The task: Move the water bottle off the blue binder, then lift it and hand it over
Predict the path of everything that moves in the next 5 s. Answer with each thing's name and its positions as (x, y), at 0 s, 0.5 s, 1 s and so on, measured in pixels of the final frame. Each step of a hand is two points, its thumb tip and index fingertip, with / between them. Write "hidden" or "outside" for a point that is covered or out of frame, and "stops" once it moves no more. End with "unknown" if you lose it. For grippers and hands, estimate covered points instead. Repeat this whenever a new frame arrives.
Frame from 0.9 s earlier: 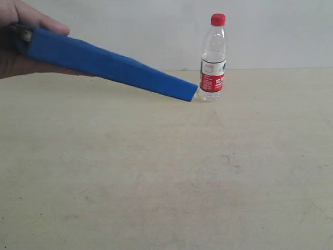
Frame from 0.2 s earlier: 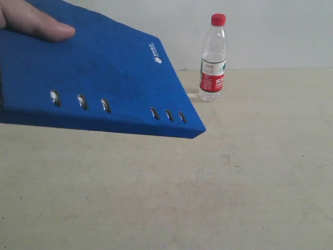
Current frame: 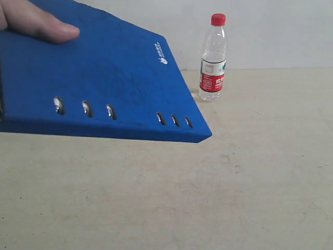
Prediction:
blue binder: (98, 75) (107, 103) (124, 82) (129, 67) (121, 75) (118, 80) (110, 75) (110, 75) (120, 78) (115, 88) (111, 97)
human hand: (78, 32)/(84, 78) (90, 63)/(89, 108) (102, 33)/(104, 87) (102, 12)/(108, 69) (94, 22)/(100, 77) (91, 31)/(97, 82) (83, 29)/(91, 79) (81, 28)/(89, 79) (87, 22)/(96, 79) (90, 38)/(96, 90) (91, 49)/(93, 100)

